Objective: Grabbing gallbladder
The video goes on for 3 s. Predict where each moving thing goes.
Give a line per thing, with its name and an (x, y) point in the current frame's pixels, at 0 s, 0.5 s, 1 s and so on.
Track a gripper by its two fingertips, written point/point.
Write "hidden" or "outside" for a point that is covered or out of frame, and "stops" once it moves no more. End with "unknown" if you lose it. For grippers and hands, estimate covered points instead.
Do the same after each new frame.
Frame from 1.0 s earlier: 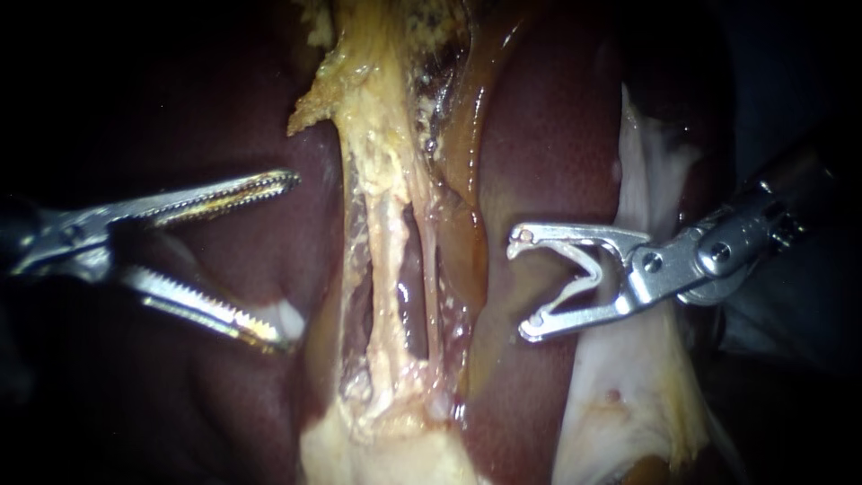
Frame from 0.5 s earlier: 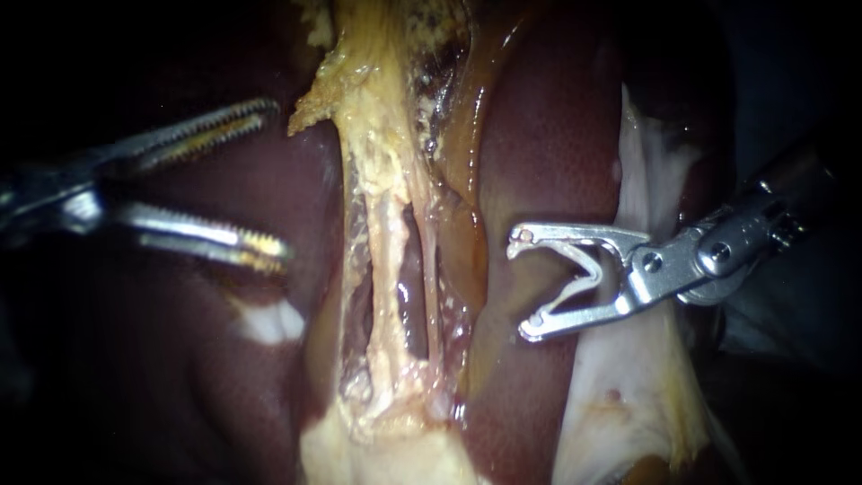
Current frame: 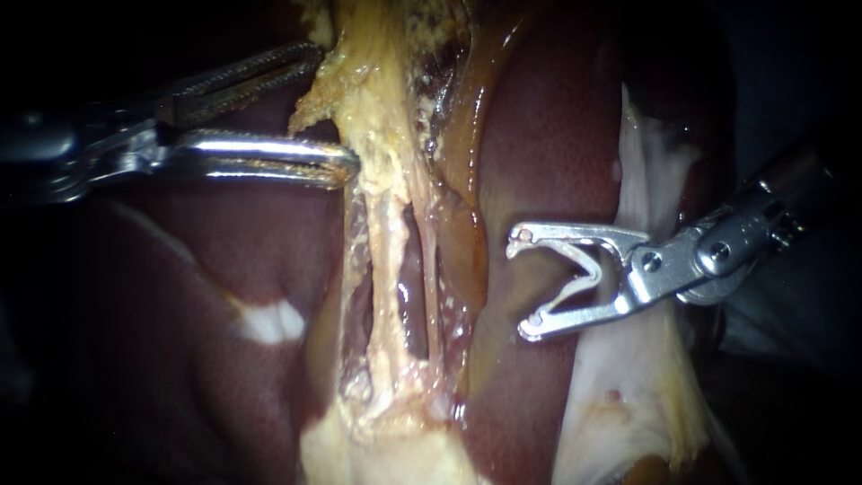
left gripper: (323, 51)/(356, 167) (352, 84)/(360, 115) (350, 88)/(352, 103) (342, 75)/(367, 119) (335, 59)/(388, 141) (337, 60)/(391, 143) (352, 84)/(370, 116)

